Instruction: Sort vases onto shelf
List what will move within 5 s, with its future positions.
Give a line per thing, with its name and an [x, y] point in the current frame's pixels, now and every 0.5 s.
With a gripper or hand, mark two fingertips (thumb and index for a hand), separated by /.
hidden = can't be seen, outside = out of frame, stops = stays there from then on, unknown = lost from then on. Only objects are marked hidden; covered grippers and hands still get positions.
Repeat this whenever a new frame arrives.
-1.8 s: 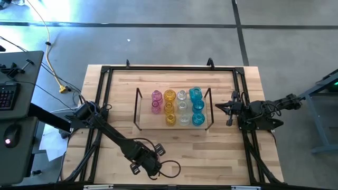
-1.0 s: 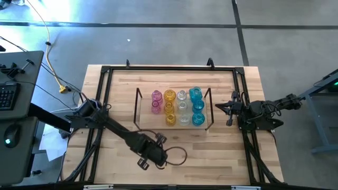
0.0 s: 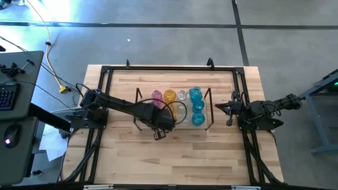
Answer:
pink glass vase: [156, 125] [156, 125] [156, 123] [156, 122] [156, 121] [155, 120] [155, 118] hidden hidden [155, 116] [155, 116]
robot's left gripper: [158, 122]/[158, 122] [155, 119]/[156, 120] [157, 119]/[158, 121] [156, 117]/[158, 121] [158, 120]/[158, 122] [162, 127]/[162, 127] [162, 123]/[162, 123] [161, 118]/[161, 118] [150, 114]/[150, 114] stops

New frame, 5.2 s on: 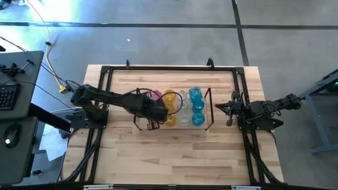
robot's left gripper: [154, 110]/[154, 110] [153, 109]/[153, 109] [150, 106]/[150, 106] [141, 103]/[141, 103] [135, 103]/[135, 103] [137, 101]/[137, 101] [132, 98]/[132, 98] [133, 99]/[133, 99] stops
robot's right gripper: [215, 105]/[215, 105] [215, 106]/[215, 106] [215, 104]/[215, 104] [215, 105]/[215, 105] [215, 106]/[215, 106] [214, 109]/[214, 109] [215, 108]/[215, 108] [214, 106]/[214, 106] [212, 102]/[212, 102] [213, 101]/[213, 101] [214, 94]/[214, 94]

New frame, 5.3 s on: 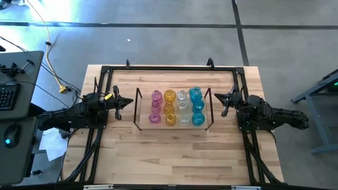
human hand: outside outside outside outside outside outside outside [16, 186]/[8, 178] [22, 166]/[6, 155] [22, 151]/[11, 140] [18, 146]/[15, 136]

